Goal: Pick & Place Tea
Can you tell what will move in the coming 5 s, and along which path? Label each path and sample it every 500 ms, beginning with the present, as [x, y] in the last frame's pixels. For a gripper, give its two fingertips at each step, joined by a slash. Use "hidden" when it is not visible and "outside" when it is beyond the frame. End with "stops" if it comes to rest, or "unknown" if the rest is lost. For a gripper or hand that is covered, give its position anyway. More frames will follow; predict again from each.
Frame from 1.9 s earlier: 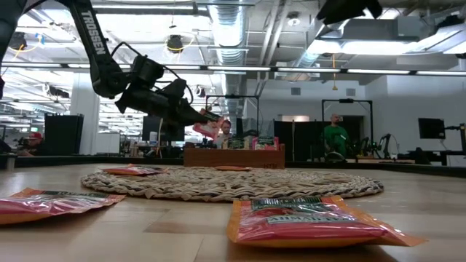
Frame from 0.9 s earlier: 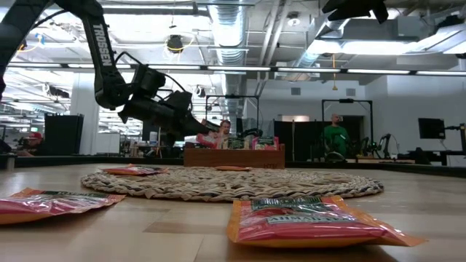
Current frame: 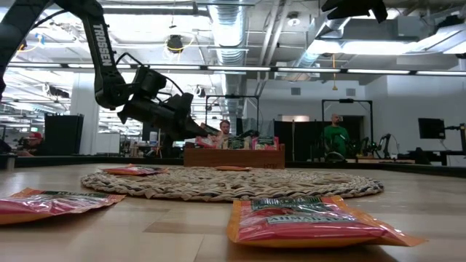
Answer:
robot's left gripper: [207, 133]/[207, 133] [206, 135]/[207, 133] [207, 130]/[209, 126] [204, 70]/[204, 64] [210, 66]/[210, 57] [229, 110]/[230, 106] [236, 138]/[236, 139] [237, 151]/[237, 152] [238, 155]/[238, 157] stops
robot's right gripper: [323, 11]/[327, 18] [322, 9]/[327, 16] [322, 9]/[326, 16] [323, 7]/[327, 14] [333, 15]/[337, 22] outside/[341, 10] outside/[341, 8] outside/[340, 7] outside [351, 17]/[351, 28] [358, 5]/[355, 16]

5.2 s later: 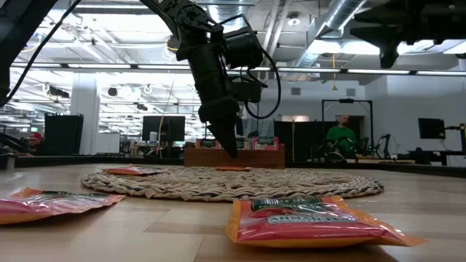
robot's left gripper: [236, 156]/[235, 157] [242, 145]/[243, 146] [238, 152]/[238, 152] [240, 157]/[241, 158] [238, 157]/[238, 158] [232, 169]/[232, 170] [231, 171]/[231, 172] [242, 162]/[242, 162] [237, 158]/[237, 158] [247, 131]/[247, 131] [243, 129]/[243, 129]
robot's right gripper: [354, 17]/[350, 29] [358, 41]/[356, 51] [359, 42]/[356, 52] [360, 41]/[356, 51] [359, 39]/[356, 49] stops

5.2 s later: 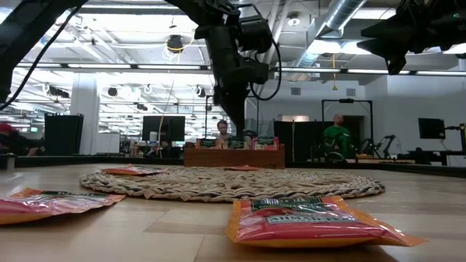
pink and orange tea packet: [241, 168] [241, 168] [241, 168] [240, 167] [238, 167] [233, 143] [224, 107] [214, 109] [208, 131] [206, 138] [207, 141]
robot's left gripper: [242, 129]/[242, 129] [237, 145]/[240, 143] [230, 162]/[234, 161] [229, 175]/[234, 175] [232, 174]/[233, 173] [235, 151]/[235, 150] [223, 98]/[223, 98] [216, 99]/[216, 99] [212, 121]/[212, 121] [208, 128]/[208, 128] [210, 132]/[210, 132]

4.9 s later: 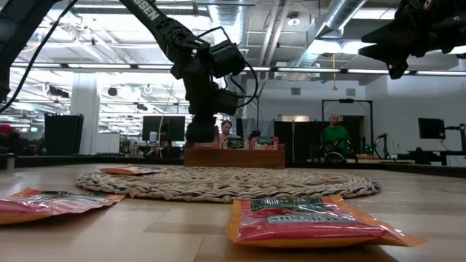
pink and orange tea packet: [207, 140] [208, 143] [205, 145] [205, 149] stops
robot's left gripper: [209, 132]/[209, 132] [211, 134]/[211, 134] [207, 137]/[207, 137] [208, 135]/[207, 139] [209, 122]/[207, 131] [196, 63]/[198, 72] [159, 53]/[161, 46] [150, 91]/[146, 85] [164, 144]/[155, 145] [152, 162]/[143, 163] [155, 163]/[146, 163]

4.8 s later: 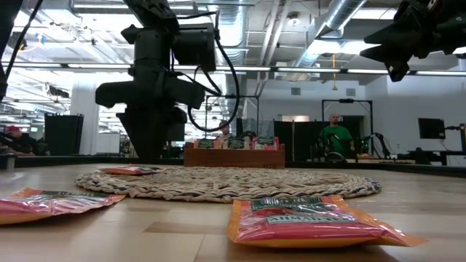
pink and orange tea packet: [133, 170] [133, 170] [133, 168] [134, 168] [136, 168] [149, 168] [146, 161] [170, 132] [198, 103] [206, 106] [206, 125]
round woven placemat: [229, 183] [229, 183] [230, 183] [231, 183] [231, 183] [238, 182] stops
robot's left gripper: [154, 163]/[144, 163] [155, 163]/[146, 162] [147, 171]/[137, 171] [147, 175]/[138, 176] [146, 177]/[141, 177] [157, 171]/[154, 172] [147, 163]/[147, 163] [167, 113]/[167, 113] [196, 89]/[196, 89] [204, 92]/[204, 92] [201, 119]/[201, 119]

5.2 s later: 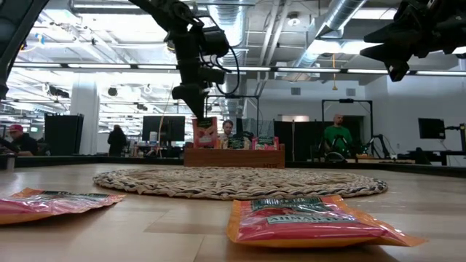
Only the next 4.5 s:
pink and orange tea packet: [205, 132] [208, 143] [205, 140] [206, 140] [207, 139] [207, 140] [207, 145] [207, 149] stops
robot's left gripper: [202, 120]/[202, 120] [201, 133]/[201, 133] [198, 130]/[198, 130] [196, 131]/[196, 131] [200, 130]/[200, 130] [200, 130]/[200, 130] [196, 129]/[196, 129] [198, 129]/[197, 129] [195, 125]/[193, 127] [194, 76]/[195, 73]

